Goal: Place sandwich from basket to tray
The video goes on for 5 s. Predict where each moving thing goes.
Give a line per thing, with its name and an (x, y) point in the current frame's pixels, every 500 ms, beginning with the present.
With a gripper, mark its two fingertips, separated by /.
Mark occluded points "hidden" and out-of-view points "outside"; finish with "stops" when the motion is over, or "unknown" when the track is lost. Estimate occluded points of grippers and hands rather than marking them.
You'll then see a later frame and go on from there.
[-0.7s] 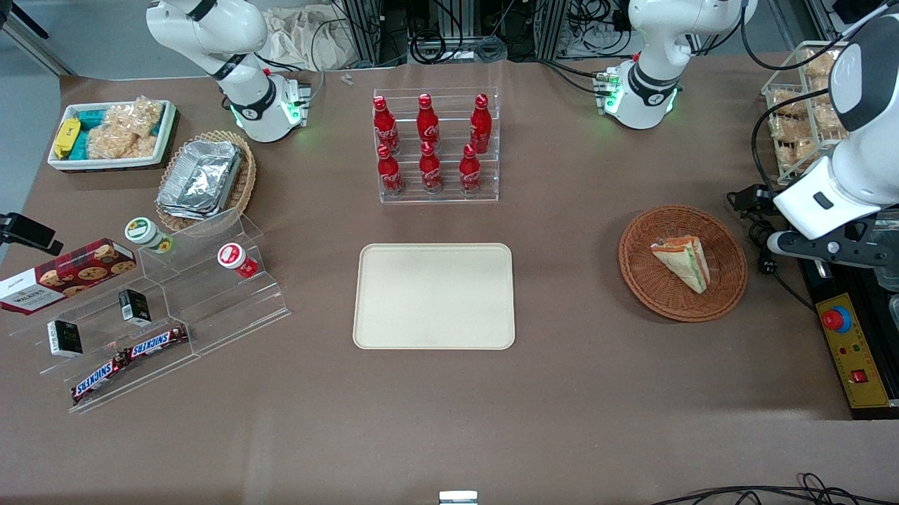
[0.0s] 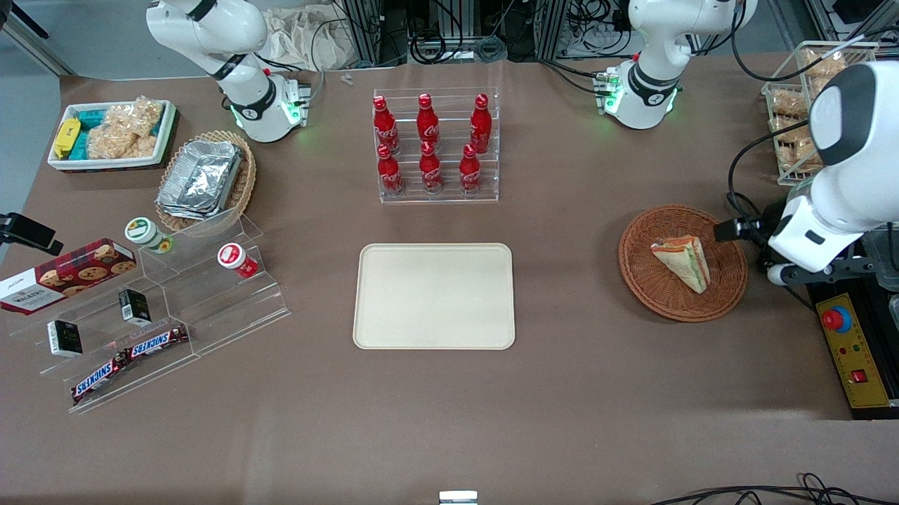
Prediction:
wrapped triangular sandwich: (683, 261) (683, 261) (683, 261) (683, 261) (683, 261) (683, 261) (688, 260) (677, 256) (595, 253) hidden hidden
gripper: (719, 245)/(769, 238) (699, 267)/(731, 245) (679, 283)/(703, 255) (679, 280)/(702, 252) (683, 281)/(706, 253) (682, 271)/(706, 244) (680, 275)/(693, 259) (712, 264)/(719, 258) (614, 252)/(623, 248) (510, 274)/(519, 273) (491, 293)/(498, 293)

